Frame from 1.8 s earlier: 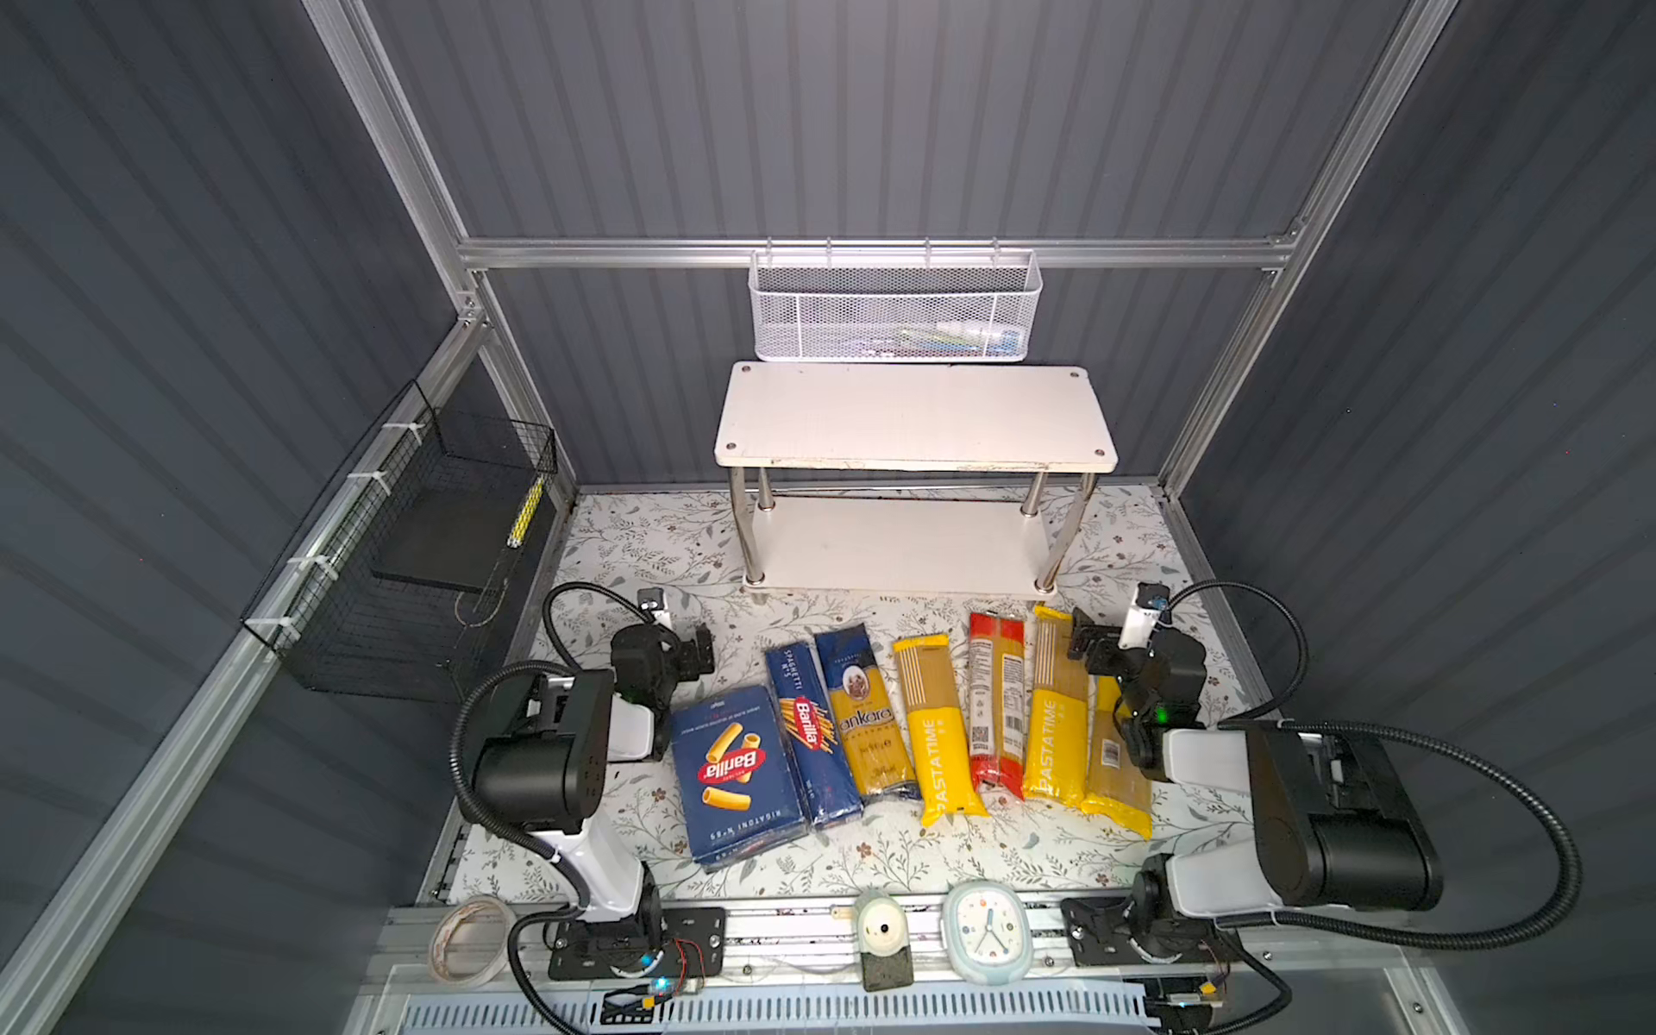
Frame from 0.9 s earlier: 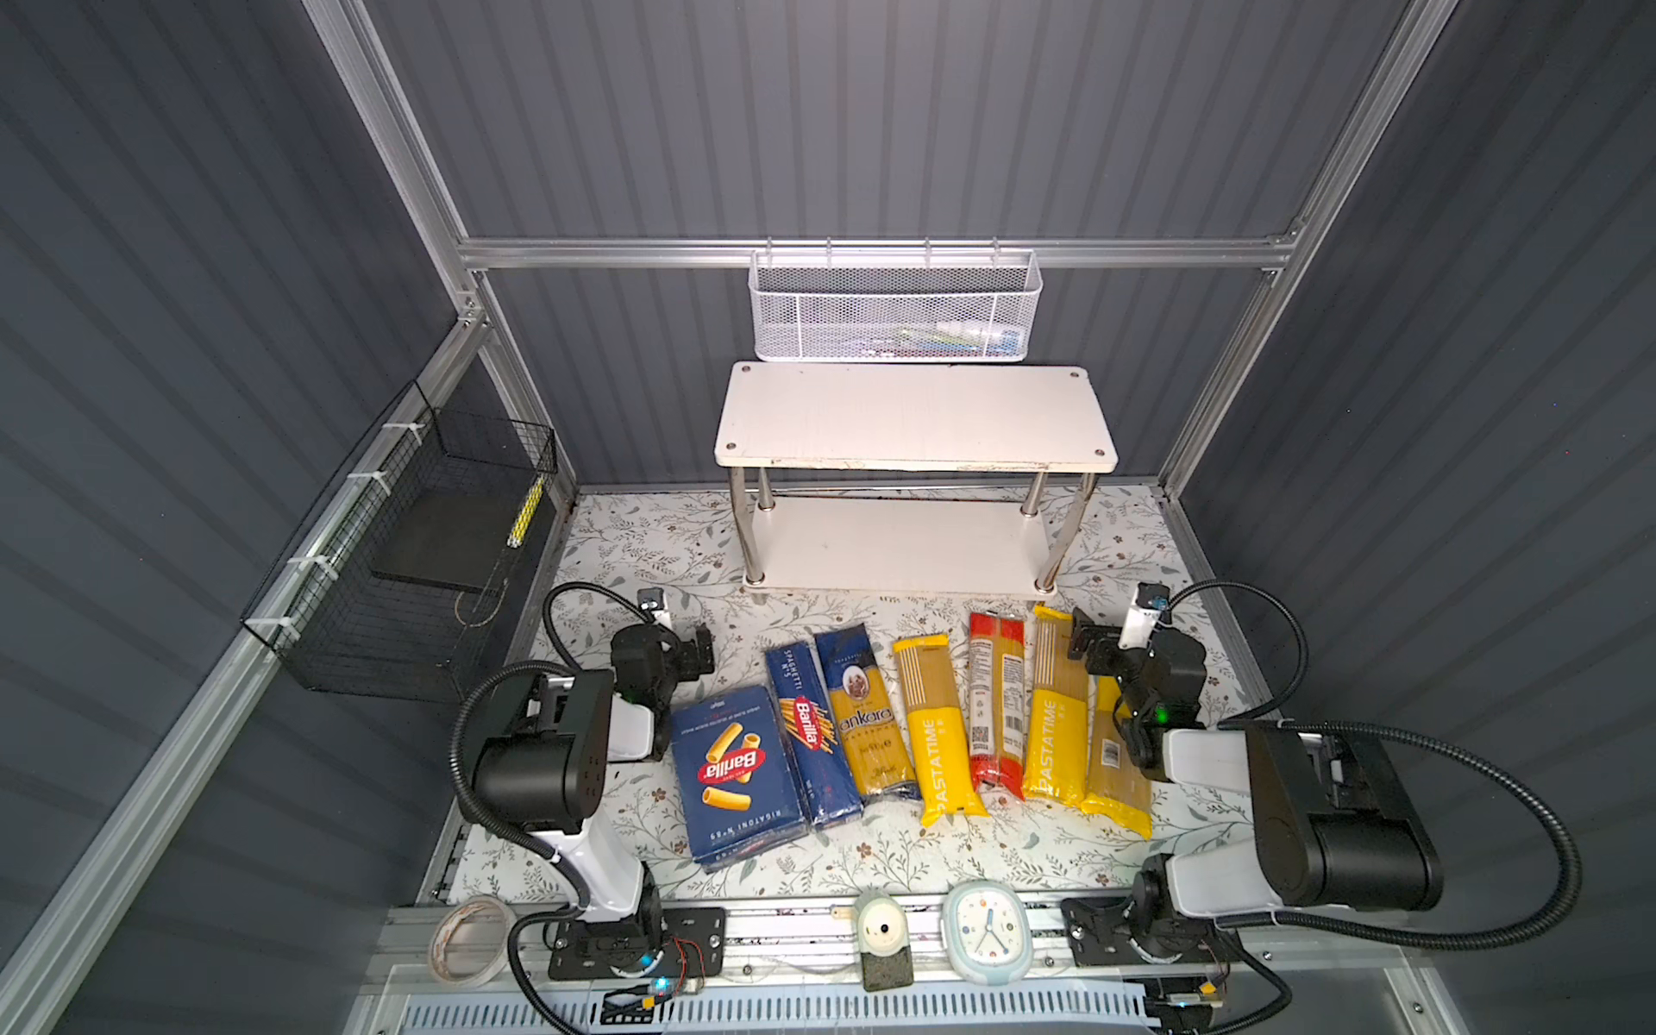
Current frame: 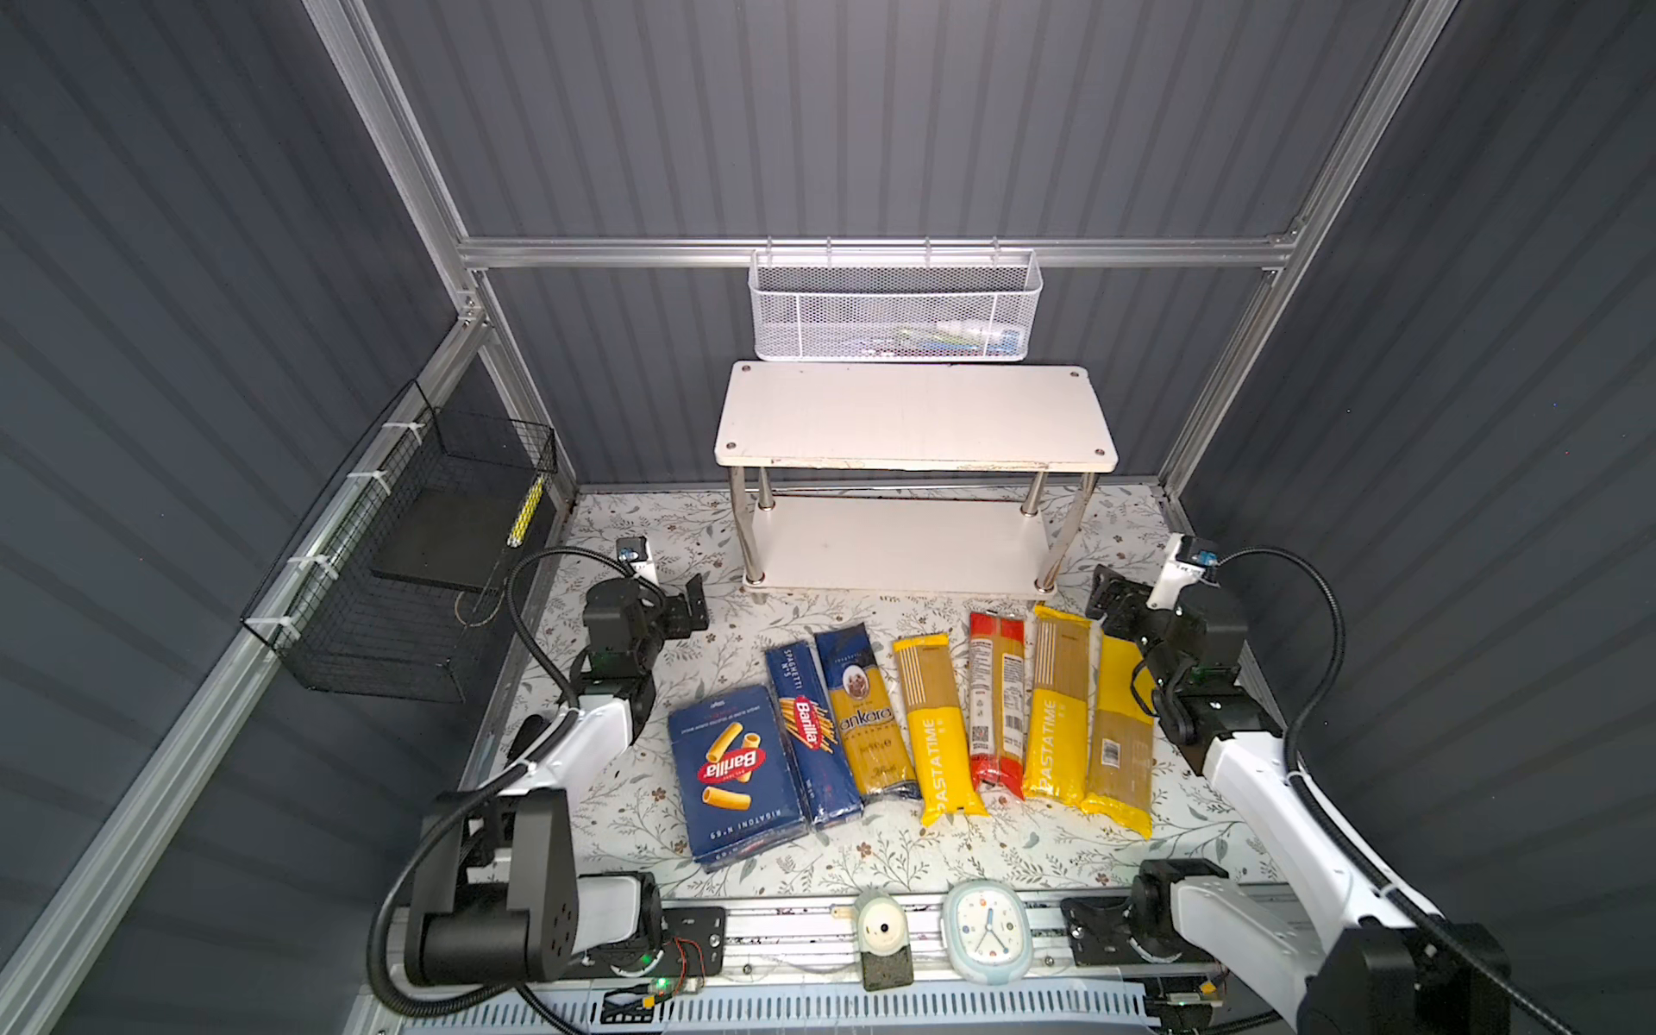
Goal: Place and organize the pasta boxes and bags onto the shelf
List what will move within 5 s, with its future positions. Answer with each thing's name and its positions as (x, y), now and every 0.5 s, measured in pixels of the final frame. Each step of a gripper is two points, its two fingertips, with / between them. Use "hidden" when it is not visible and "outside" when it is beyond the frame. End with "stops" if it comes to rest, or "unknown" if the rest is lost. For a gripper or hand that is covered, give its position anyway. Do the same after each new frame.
left gripper: (696, 577)/(704, 611) (727, 629)/(731, 665) (742, 643)/(741, 683) stops
right gripper: (1089, 611)/(1100, 569) (1037, 686)/(1044, 643) (998, 714)/(1003, 670) (975, 717)/(980, 673) (968, 717)/(976, 673) (965, 718)/(978, 675) (968, 719)/(984, 682) (976, 724)/(993, 690) (988, 733)/(1004, 698) (1000, 739)/(1014, 702) (1011, 724)/(1022, 683)

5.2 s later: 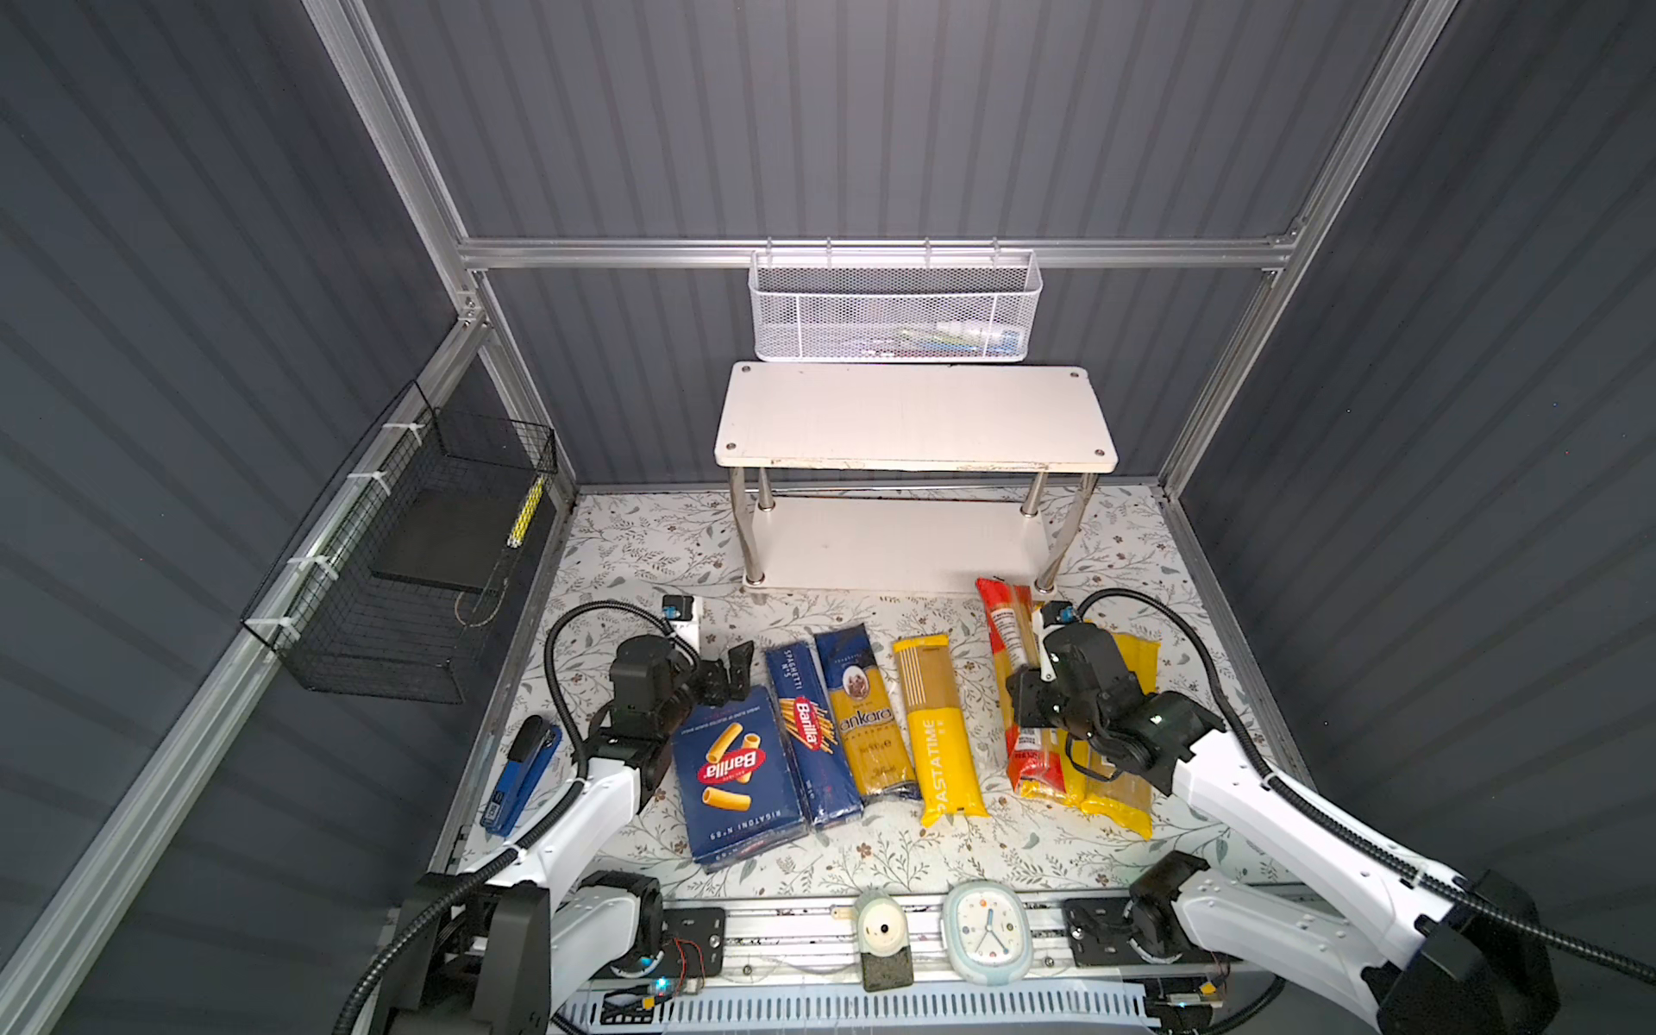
red spaghetti bag: (1019, 688) (1030, 688) (1040, 657) (1066, 616) (1102, 554) (1118, 453) (1109, 399) (1095, 382) (1085, 383) (1086, 388) (1076, 413)
right gripper: (1014, 717)/(1025, 675) (1030, 727)/(1022, 686) (1051, 699)/(1027, 657) (1082, 662)/(1056, 616) (1105, 605)/(1087, 559) (1112, 502)/(1103, 460) (1102, 444)/(1096, 404) (1087, 423)/(1086, 385) (1078, 418)/(1078, 384) (1079, 419)/(1079, 386) (1077, 417)/(1089, 373)

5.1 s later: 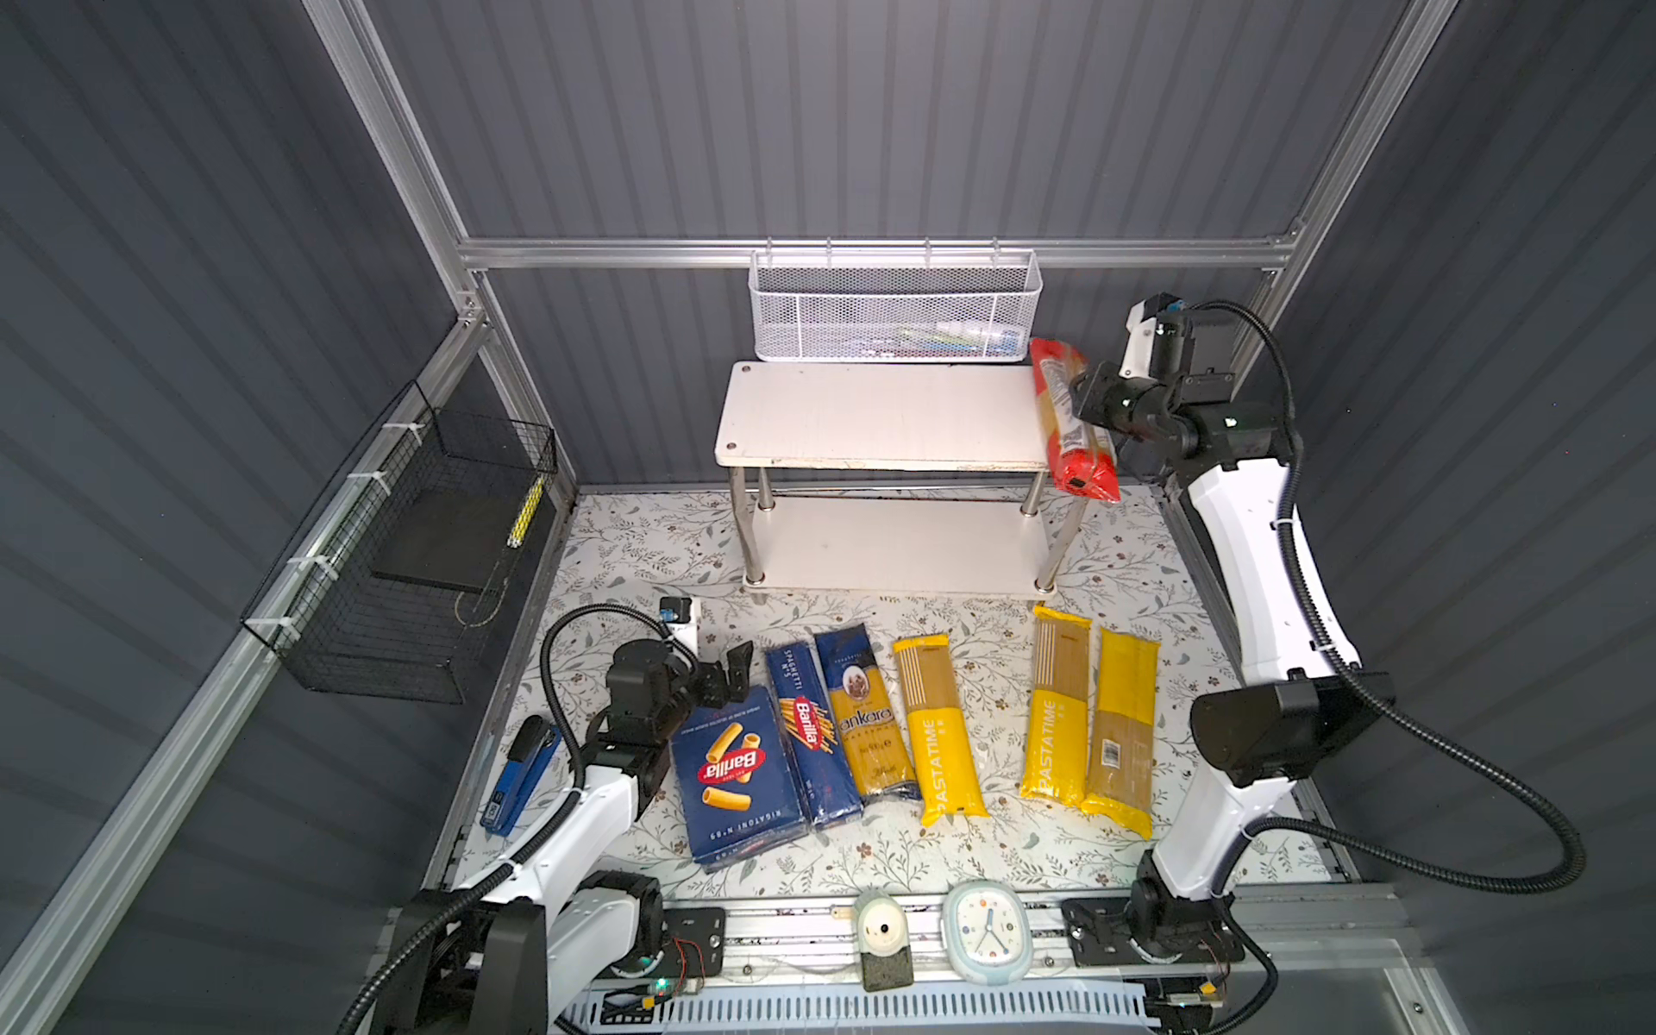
right gripper: (1076, 417)/(1092, 370) (1105, 444)/(1123, 389) (1133, 471)/(1154, 409) (1103, 510)/(1094, 461) (1083, 509)/(1069, 469) (1085, 524)/(1069, 482) (1104, 623)/(1079, 571) (1071, 709)/(1066, 668) (1030, 696)/(1040, 655) stops

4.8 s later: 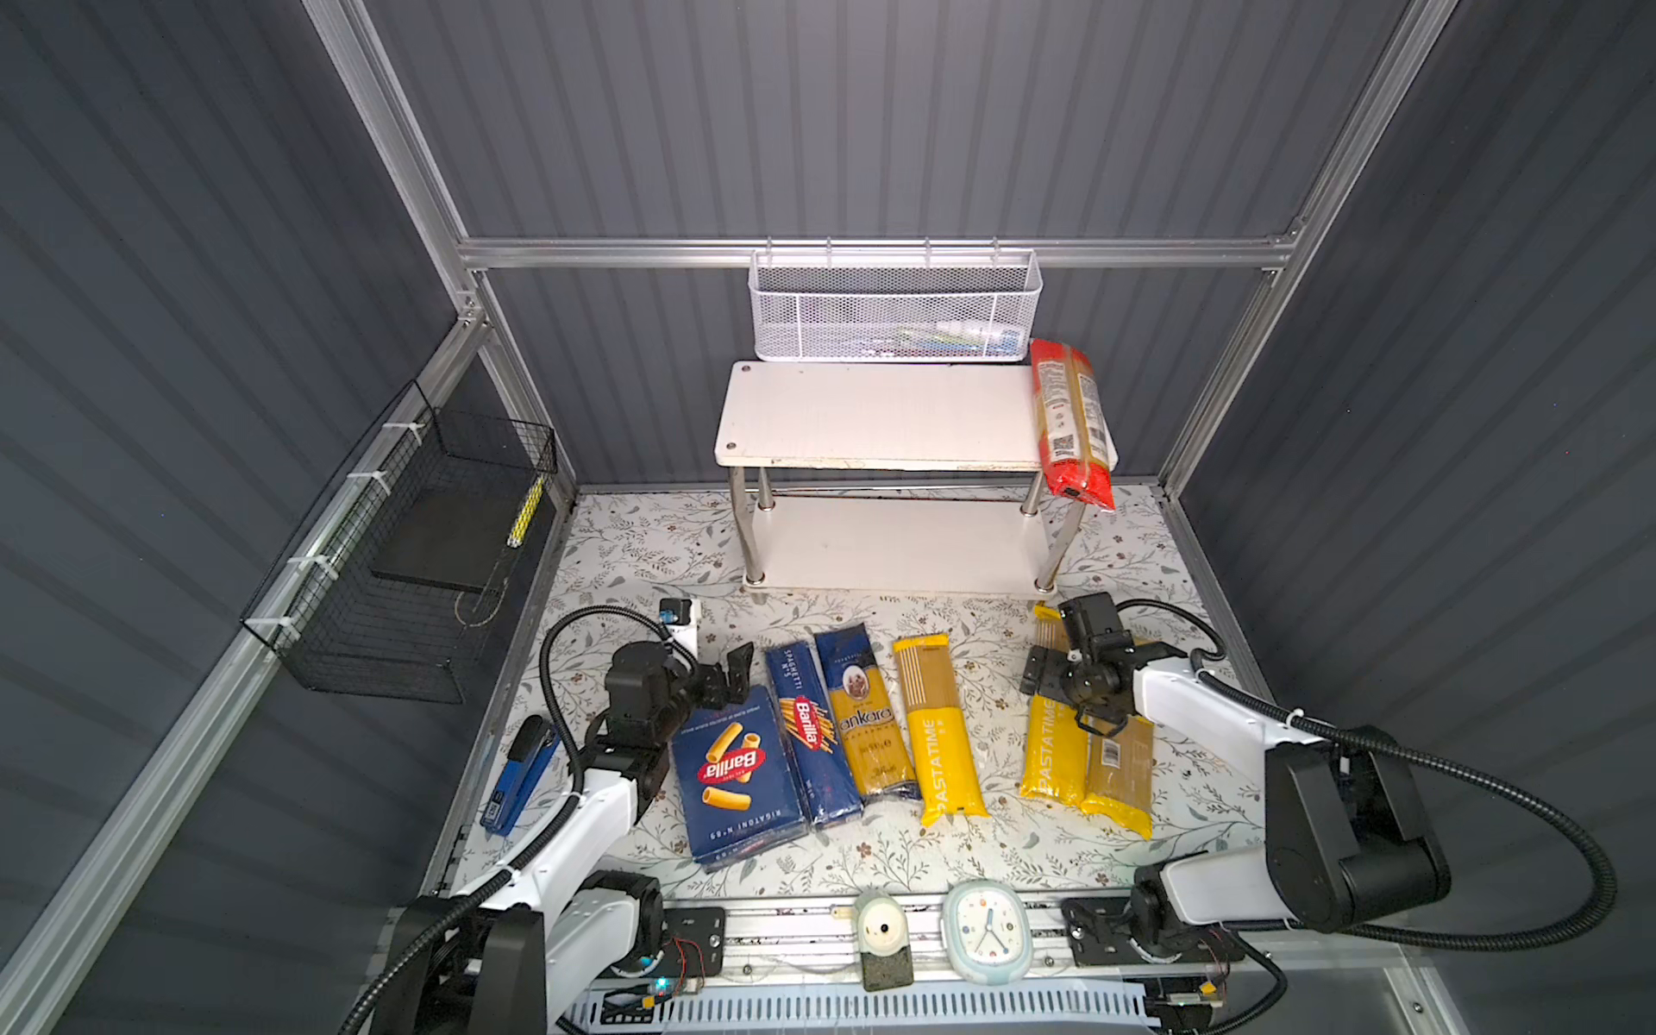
yellow spaghetti bag: (1056, 704) (1056, 704) (1056, 704) (1056, 704) (1048, 706) (1040, 711) (1031, 715) (1022, 719) stops
right gripper: (1022, 691)/(1038, 649) (1025, 693)/(1038, 652) (1022, 681)/(1038, 640) (1025, 685)/(1040, 644) (1020, 693)/(1035, 654) (1015, 708)/(1027, 667) (1011, 724)/(1018, 680) (1007, 740)/(1009, 693) (992, 745)/(999, 701) stops

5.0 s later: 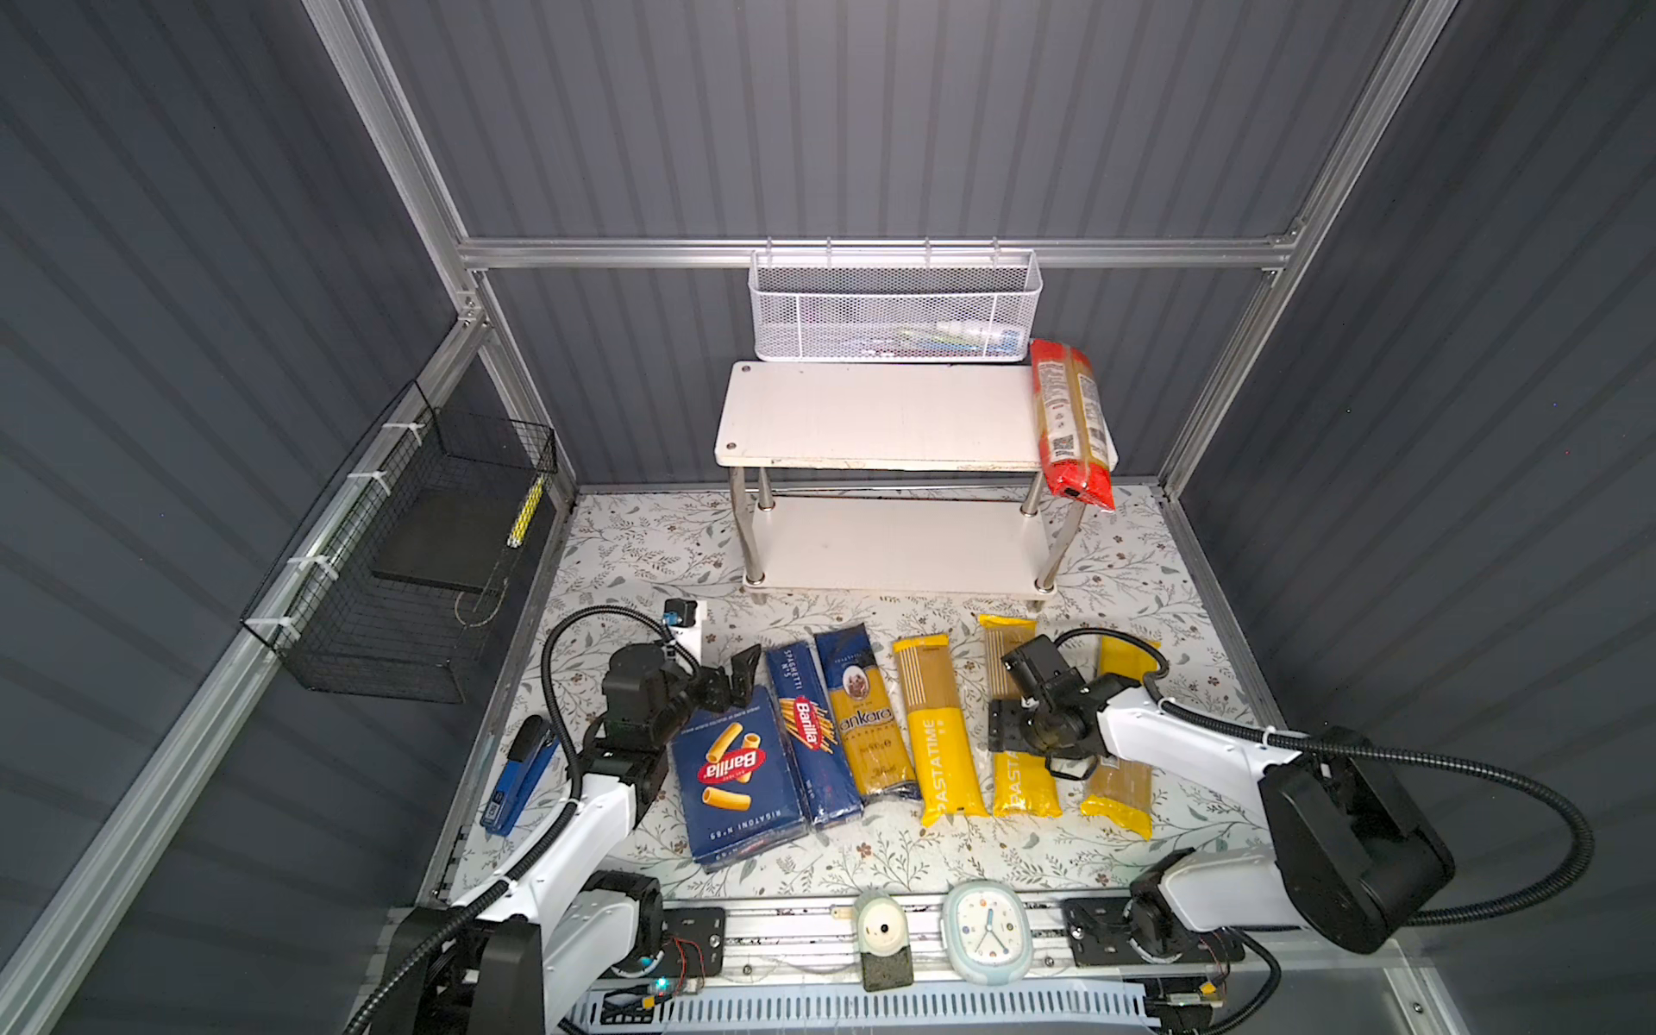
yellow spaghetti bag: (1017, 714) (1017, 714) (1017, 712) (1017, 712) (1002, 691) (977, 657) (952, 623) (949, 568) (948, 506) (976, 424) (993, 401)
right gripper: (994, 748)/(999, 704) (1001, 745)/(1006, 704) (1004, 748)/(1009, 706) (1009, 750)/(1013, 708) (1006, 737)/(1000, 695) (995, 713)/(977, 671) (985, 690)/(954, 647) (985, 644)/(952, 598) (978, 582)/(948, 537) (993, 498)/(972, 456) (999, 464)/(988, 425)

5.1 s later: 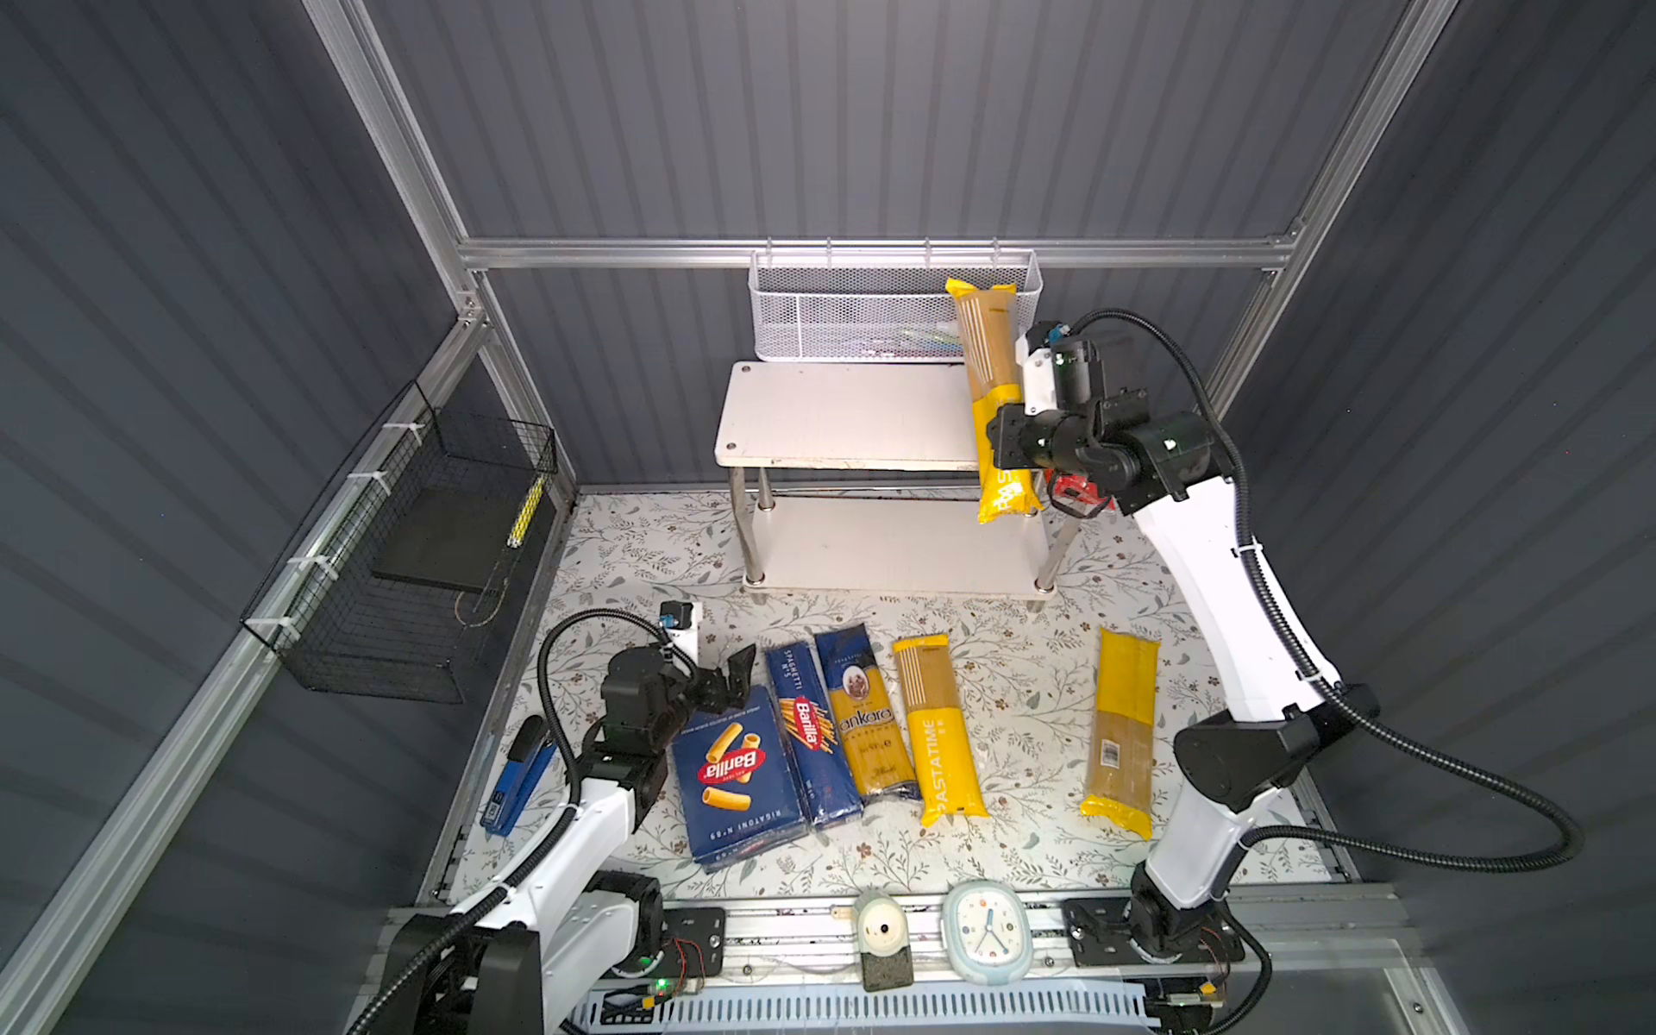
right gripper: (999, 461)/(991, 422) (1007, 445)/(1007, 406) (1007, 440)/(1008, 404) (1004, 439)/(1004, 402) (1003, 434)/(1003, 394) (1022, 458)/(1013, 409) (1059, 544)/(1028, 491) (1039, 563)/(1007, 516) (1018, 553)/(988, 509) (1014, 552)/(985, 507) (1089, 637)/(1051, 574)

